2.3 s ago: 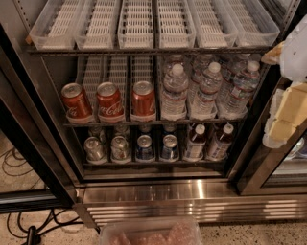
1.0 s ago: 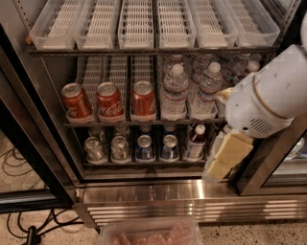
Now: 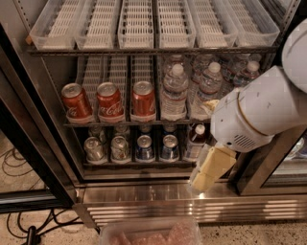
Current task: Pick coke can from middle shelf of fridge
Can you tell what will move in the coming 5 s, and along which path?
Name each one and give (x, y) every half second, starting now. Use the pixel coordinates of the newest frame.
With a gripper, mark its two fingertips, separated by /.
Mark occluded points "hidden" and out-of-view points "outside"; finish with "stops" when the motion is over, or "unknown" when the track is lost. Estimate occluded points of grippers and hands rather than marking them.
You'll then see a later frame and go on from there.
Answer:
robot gripper: (191, 192)/(202, 105) (171, 194)/(197, 113) (154, 187)/(189, 112) (147, 184)/(185, 111) (132, 184)/(177, 116) (117, 171)/(171, 112) (111, 163)/(169, 108) (109, 162)/(168, 106) (109, 155)/(171, 104) (107, 147)/(172, 103) (105, 145)/(173, 107)

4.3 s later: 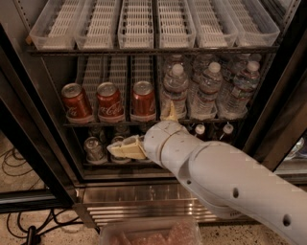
robot gripper: (108, 148)/(172, 101) (105, 146)/(172, 106) (107, 142)/(177, 108) (109, 137)/(174, 107) (113, 130)/(169, 105) (116, 124)/(166, 103) (116, 123)/(166, 102) (120, 121)/(164, 103) (121, 117)/(160, 101) (121, 111)/(157, 97) (123, 105)/(157, 93)

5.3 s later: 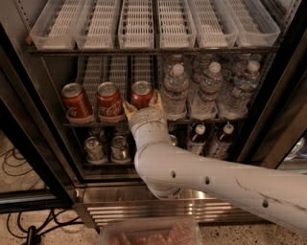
red Coca-Cola can: (142, 100) (142, 100) (141, 100) (141, 100) (141, 98) (143, 97) (144, 99) (152, 106) (162, 115) (161, 116) (160, 117)
robot gripper: (124, 101)/(157, 91) (124, 100)/(156, 90) (126, 100)/(154, 90) (125, 101)/(154, 90) (125, 99)/(154, 88) (126, 97)/(156, 85) (128, 99)/(159, 86) (134, 107)/(166, 93) (144, 114)/(175, 101) (143, 116)/(173, 102) (142, 118)/(172, 102)

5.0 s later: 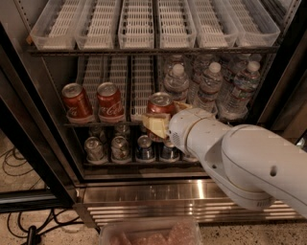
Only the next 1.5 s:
red Coca-Cola can: (160, 117) (157, 124) (162, 126) (161, 127)
robot gripper: (142, 118)/(172, 102) (139, 126)/(167, 107) (146, 128)/(170, 108) (145, 130)/(169, 108)

